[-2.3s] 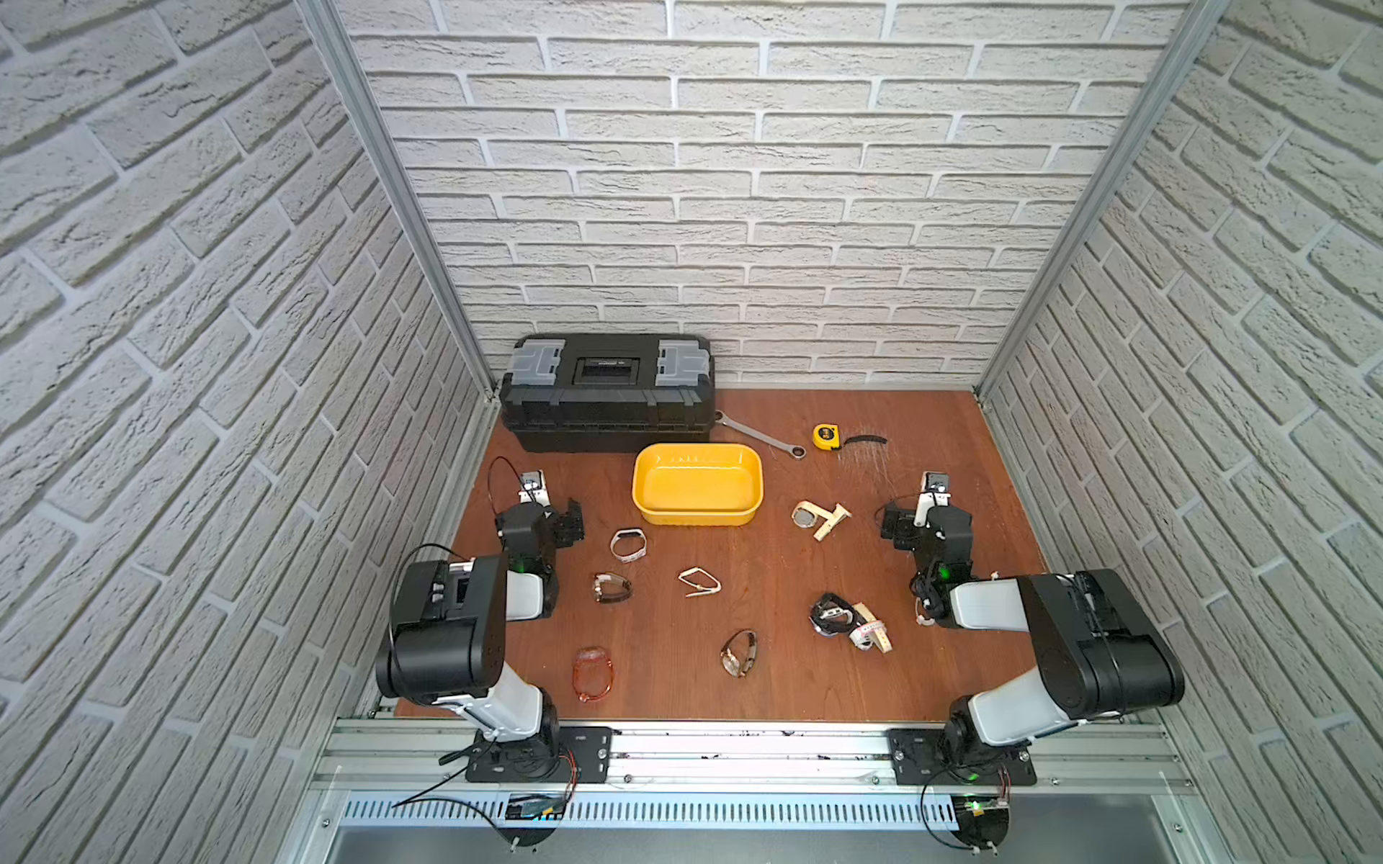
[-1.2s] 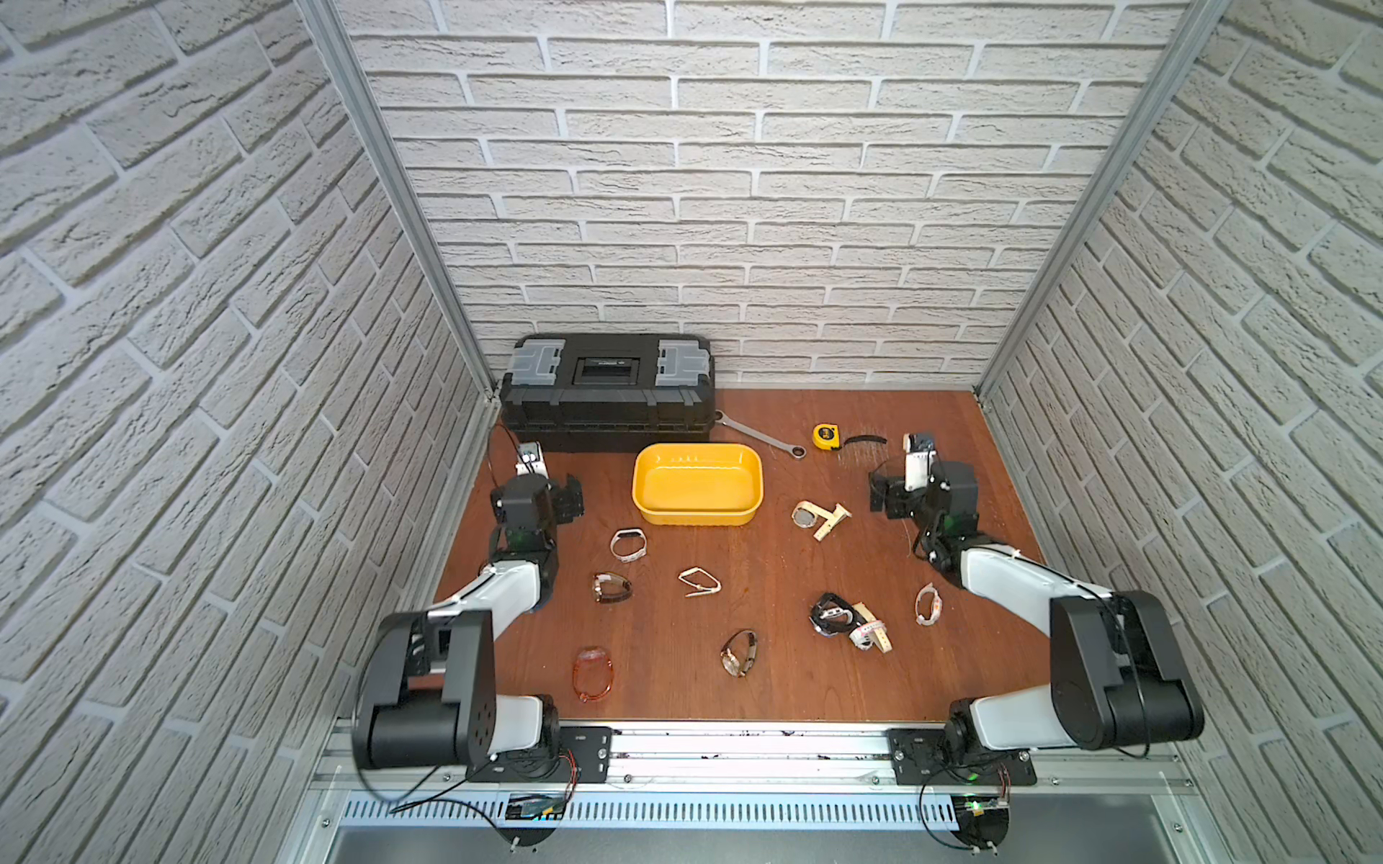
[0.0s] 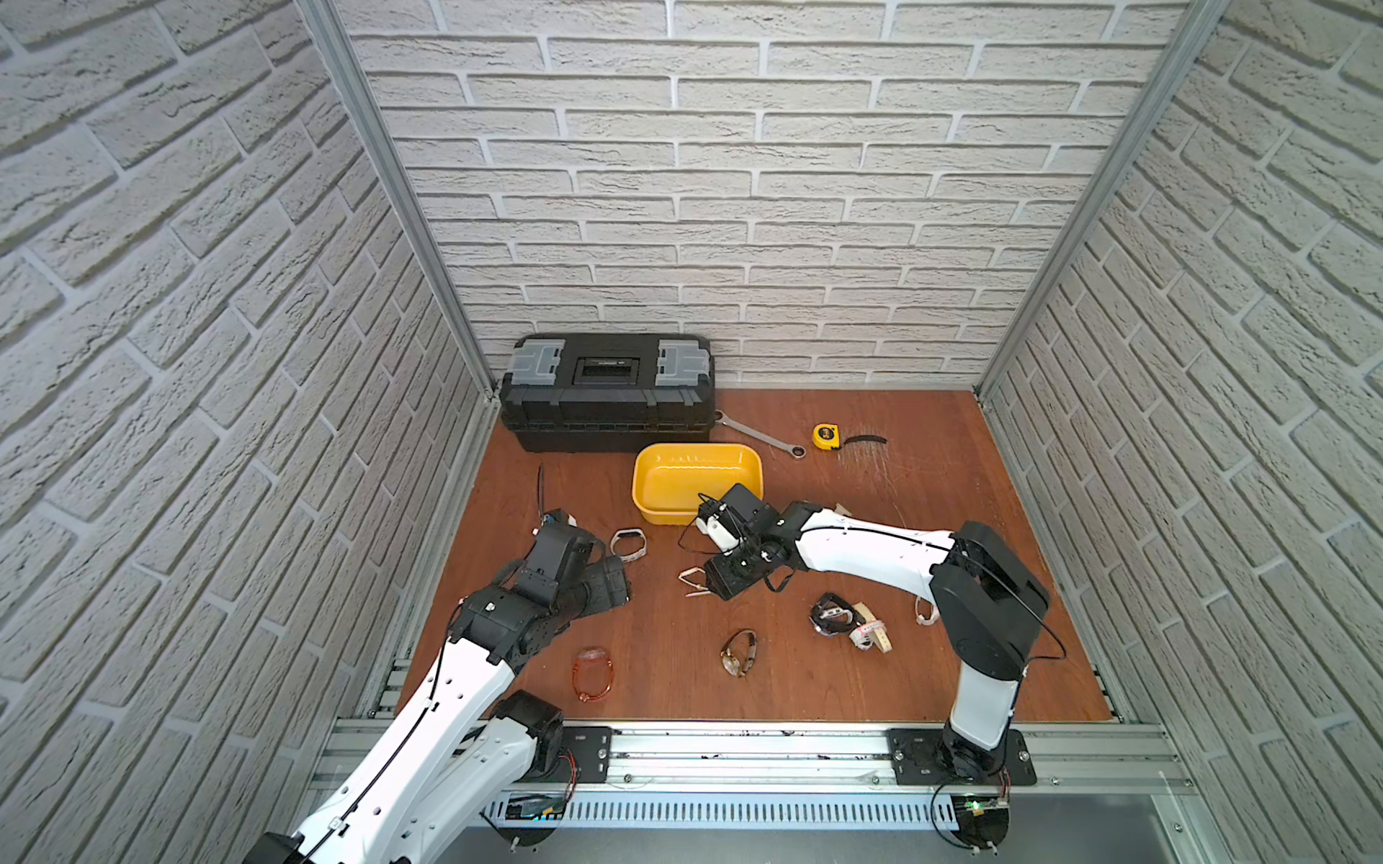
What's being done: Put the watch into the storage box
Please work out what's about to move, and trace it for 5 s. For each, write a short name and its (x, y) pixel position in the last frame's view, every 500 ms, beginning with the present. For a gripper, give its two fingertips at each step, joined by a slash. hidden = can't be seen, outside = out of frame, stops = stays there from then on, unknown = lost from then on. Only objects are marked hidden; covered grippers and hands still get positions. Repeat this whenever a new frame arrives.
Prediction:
yellow storage box: (698, 484) (698, 484) (698, 484) (698, 484) (708, 491) (732, 510) (743, 523) (740, 535) (735, 548) stops
thin cream watch: (698, 581) (699, 579) (705, 529) (717, 467) (726, 503) hidden (771, 549) (769, 554) (767, 559) hidden (774, 557)
robot's left gripper: (567, 592)/(623, 575) (565, 592)/(621, 574) (563, 590)/(620, 573) (569, 582)/(626, 567) (572, 578)/(629, 563) (574, 575)/(630, 561) (580, 573)/(636, 559) (564, 571)/(618, 549) (561, 585)/(614, 561) (577, 556)/(611, 544) (596, 557)/(614, 552)
robot's right gripper: (708, 587)/(733, 572) (708, 580)/(718, 573) (722, 548)/(724, 546) (727, 465)/(729, 465) (752, 513)/(754, 512) (789, 543)/(790, 541) (771, 544)/(789, 531) (696, 545)/(710, 537) (703, 582)/(717, 571) (762, 554)/(805, 525) (814, 577)/(860, 549)

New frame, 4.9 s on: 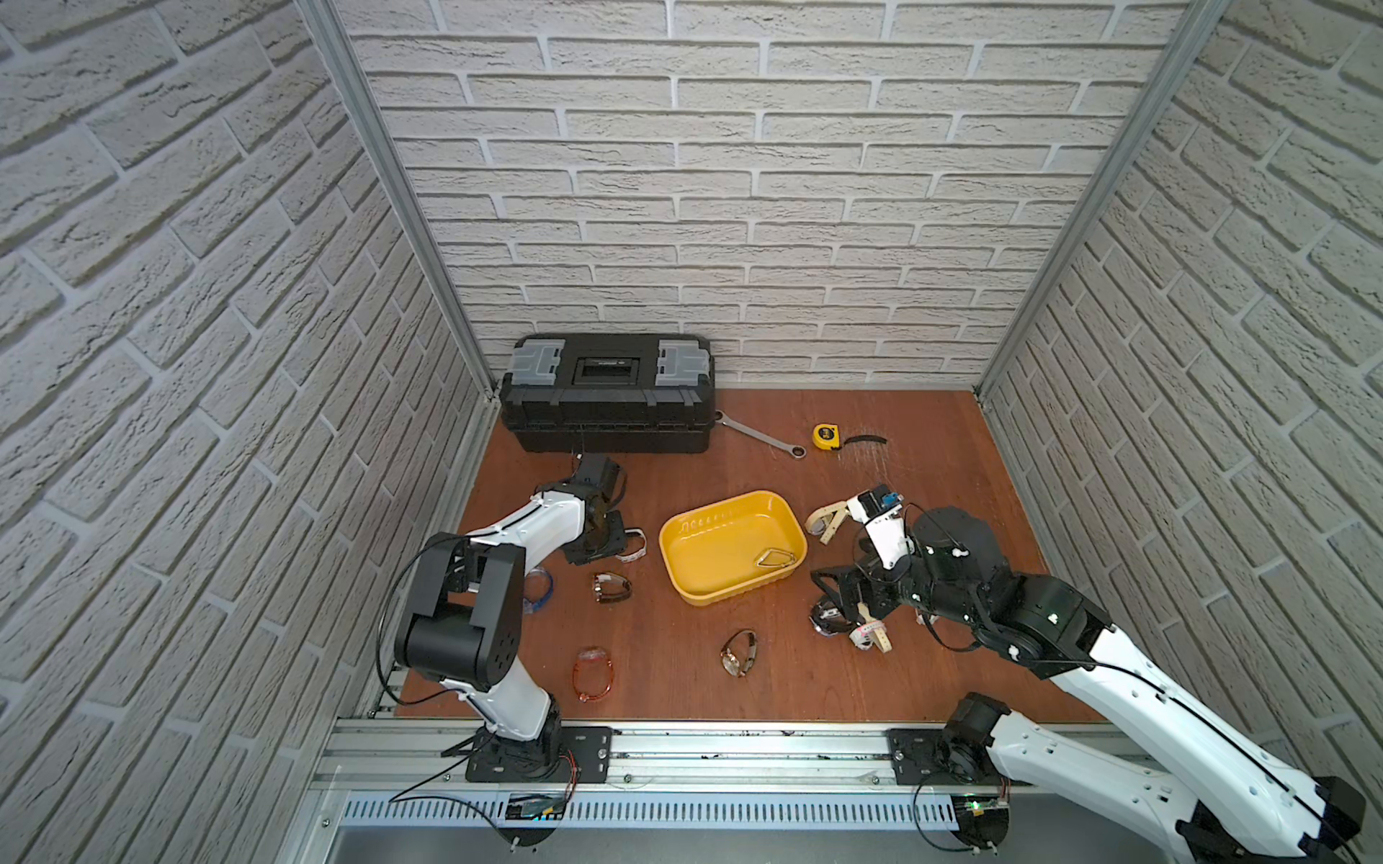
white band watch: (629, 544) (625, 542) (682, 512) (705, 541) (684, 537) (681, 536) hidden hidden (681, 536) stops
beige round-faced watch: (823, 518) (823, 518) (823, 518) (823, 518) (823, 518) (823, 518) (823, 518) (821, 512) (808, 505) (739, 503) hidden
robot's left gripper: (592, 555)/(613, 548) (607, 547)/(610, 547) (686, 499)/(688, 499) (692, 537)/(695, 537) (663, 530)/(665, 530) (663, 527)/(698, 532) (668, 507)/(724, 512) (636, 534)/(696, 536) (615, 546)/(676, 547) (594, 570)/(654, 565) (586, 575)/(644, 563)
robot's right gripper: (812, 575)/(857, 545) (810, 580)/(856, 554) (829, 546)/(880, 548) (825, 538)/(873, 541) (825, 544)/(874, 547) (808, 533)/(844, 541) (803, 519)/(827, 530) (805, 511)/(816, 516) (806, 493)/(809, 493) (722, 513)/(725, 511) (735, 534)/(738, 532)

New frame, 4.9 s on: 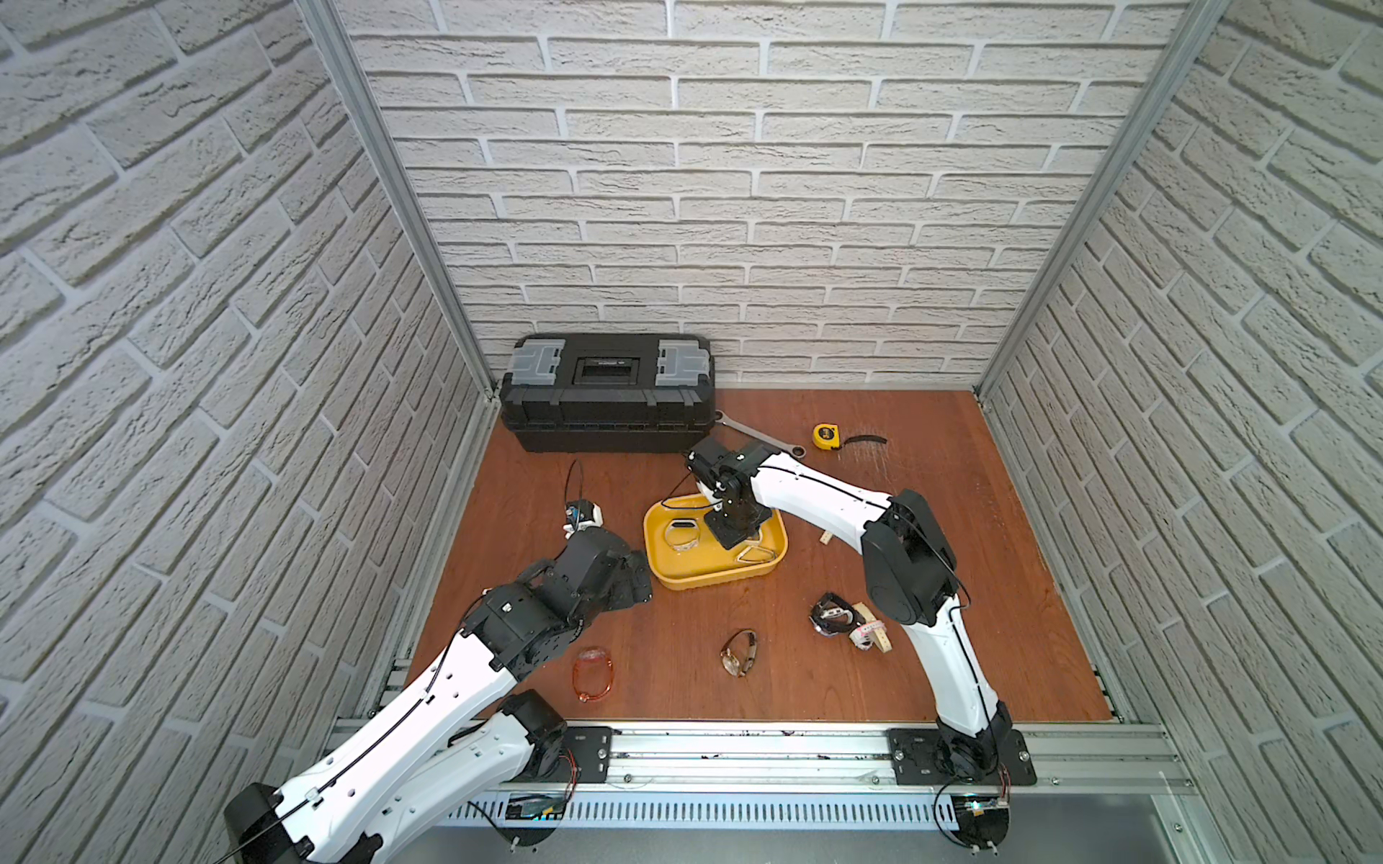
dark strap watch: hidden hidden hidden hidden hidden hidden (612, 588) hidden hidden hidden (719, 529)
robot's left gripper: (586, 574)/(644, 562) (587, 576)/(645, 563) (587, 577)/(645, 564) (581, 589)/(637, 572) (608, 571)/(648, 564) (617, 584)/(644, 581) (627, 589)/(631, 589) (666, 530)/(670, 530) (722, 527)/(725, 528) (726, 531)/(737, 535) (721, 510)/(764, 526)
robot's right gripper: (733, 536)/(736, 534) (743, 526)/(746, 524) (722, 536)/(745, 523) (747, 516)/(788, 496) (780, 571)/(819, 550) (786, 569)/(826, 549) (789, 567)/(831, 547) (792, 561)/(835, 543) (817, 548)/(863, 536) (824, 544)/(872, 539) (832, 534)/(866, 544)

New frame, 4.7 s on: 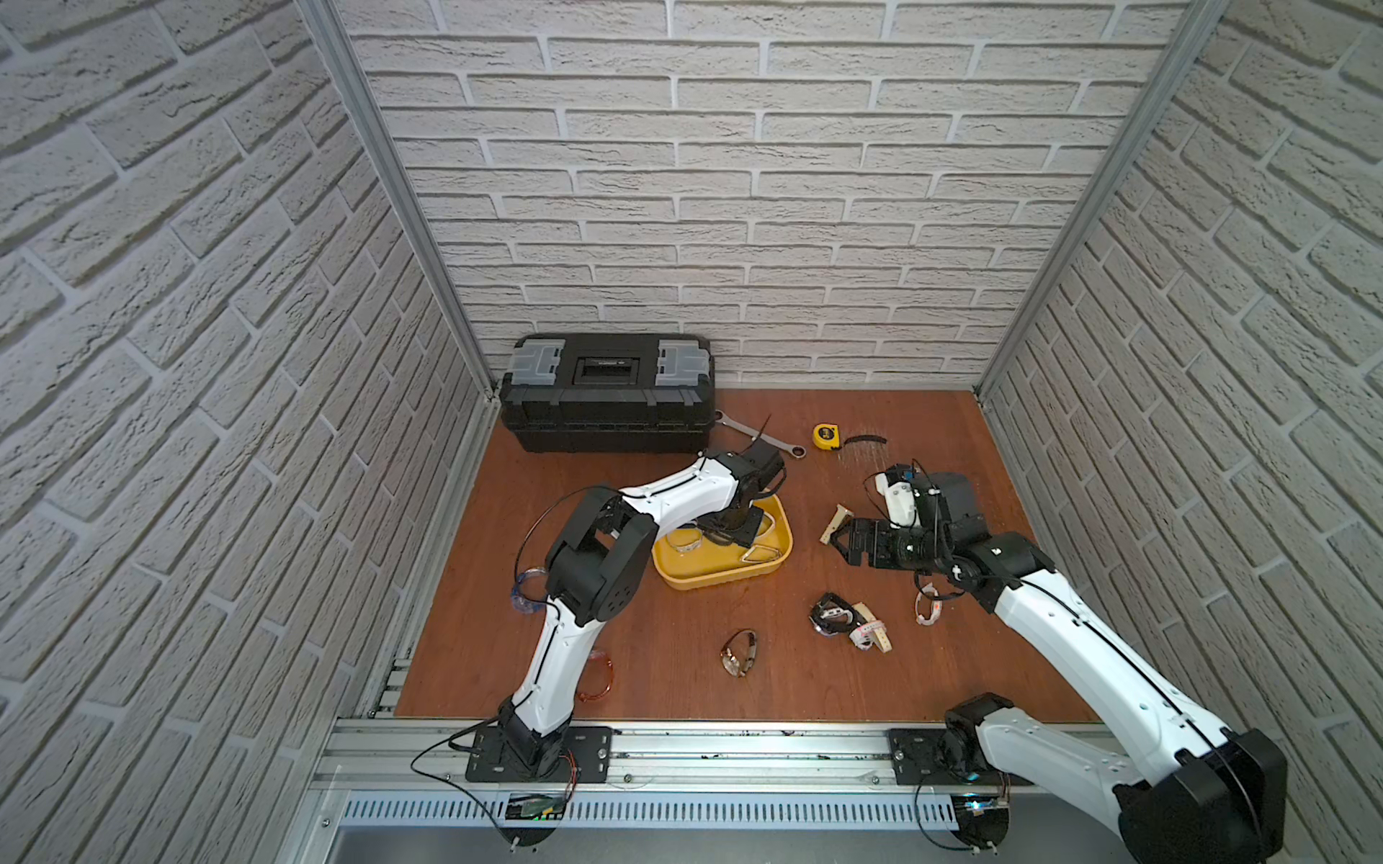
flat beige watch: (834, 525) (833, 525) (833, 525) (832, 525) (828, 524) (805, 527) (767, 525) hidden hidden hidden hidden
robot's left gripper: (718, 529)/(745, 540) (717, 497)/(770, 514) (665, 517)/(725, 528) (620, 540)/(681, 544) (605, 553)/(666, 555) (600, 561)/(660, 561) (596, 570)/(656, 568) stops
robot's right gripper: (832, 538)/(879, 543) (826, 535)/(853, 545) (823, 527)/(841, 535) (822, 527)/(838, 532) (822, 524)/(826, 524) (817, 524)/(821, 523) (745, 543)/(748, 541) (742, 552)/(746, 549) (739, 537)/(742, 535) (745, 552)/(747, 549) (741, 557)/(753, 543)

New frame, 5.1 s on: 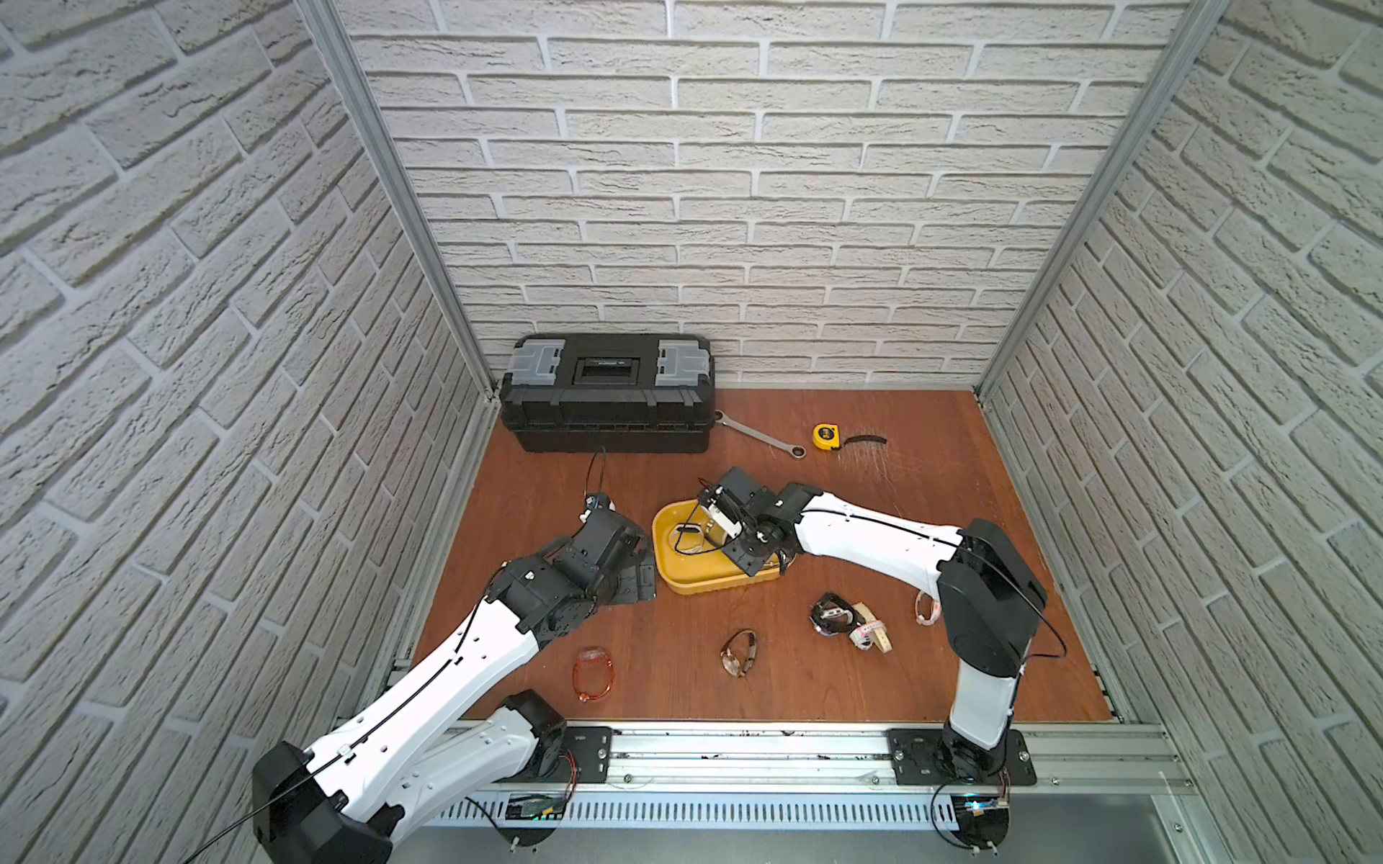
red watch: (592, 672) (592, 672) (592, 672) (592, 672) (592, 672) hidden (670, 534) stops
robot's left gripper: (588, 574)/(648, 568) (585, 594)/(643, 583) (613, 644)/(665, 636) (604, 669)/(651, 657) (607, 673)/(629, 668) (632, 647)/(636, 647) (673, 541)/(677, 541) (696, 538)/(699, 539) (688, 529)/(713, 533) (698, 503)/(743, 512) (713, 565)/(769, 594)
robot's right gripper: (739, 553)/(752, 539) (733, 556)/(769, 523) (751, 576)/(788, 542) (760, 578)/(798, 543) (766, 588)/(805, 553) (777, 580)/(819, 548) (793, 569)/(837, 542) (802, 567)/(847, 542) (816, 567)/(863, 552) (831, 585)/(875, 582) (843, 630)/(878, 640)

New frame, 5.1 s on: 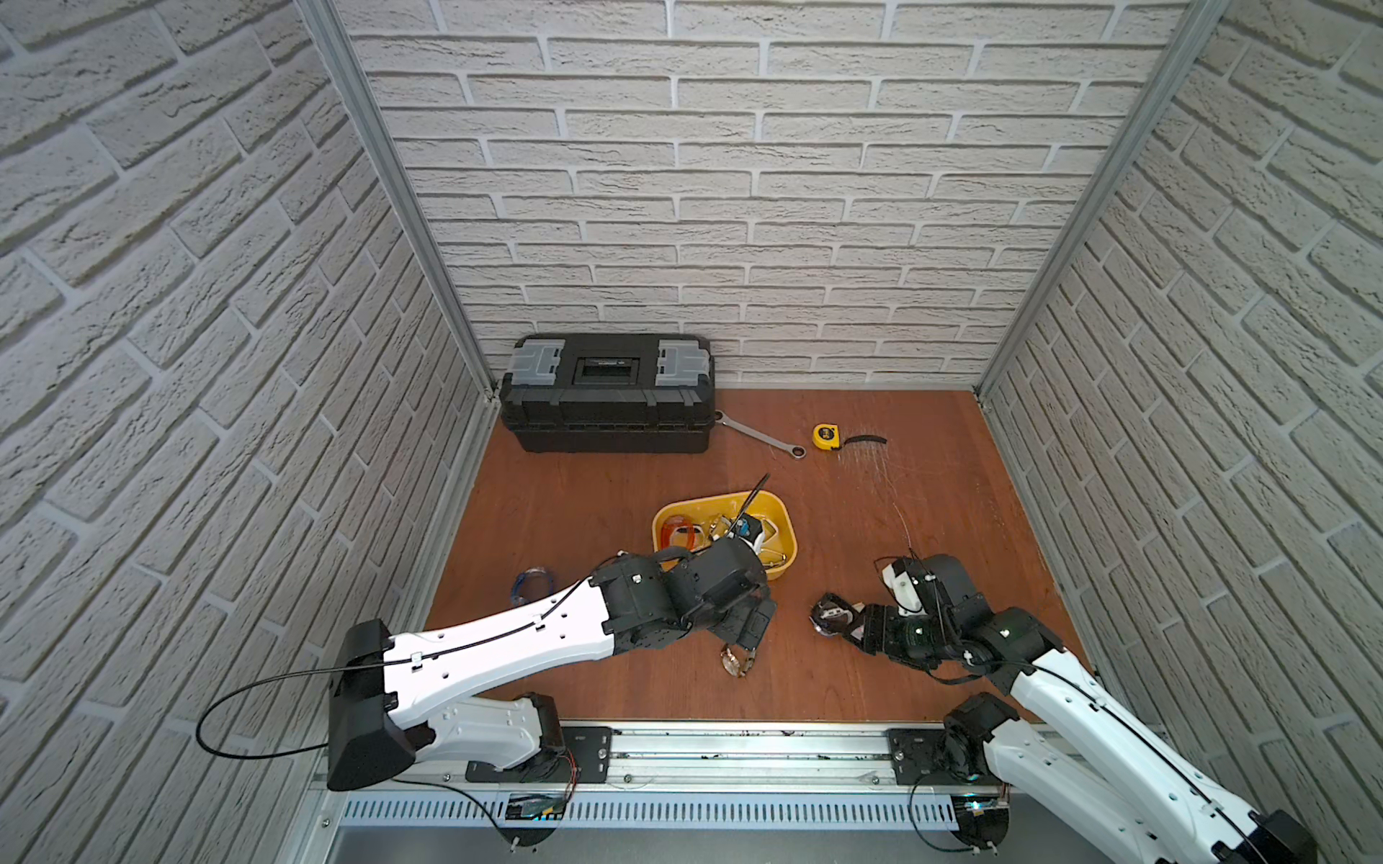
pink and white watch: (867, 635) (865, 635) (862, 631) hidden (832, 562) (769, 539) (762, 552) stops
robot's left gripper: (711, 578)/(767, 609) (713, 578)/(770, 609) (708, 575)/(766, 604) (694, 575)/(753, 601) (678, 573)/(738, 596) (642, 568)/(704, 582) (635, 571)/(697, 582) (641, 576)/(703, 589) (698, 610)/(754, 631) (754, 631)/(786, 643) (754, 642)/(781, 650)
robot's right gripper: (844, 634)/(878, 645) (846, 621)/(870, 632) (854, 619)/(868, 625) (857, 604)/(858, 605) (829, 561)/(831, 561) (754, 546)/(756, 545) (757, 552)/(759, 552) (744, 552)/(773, 542) (842, 544)/(892, 534) (884, 595)/(925, 572) (880, 608)/(918, 582)

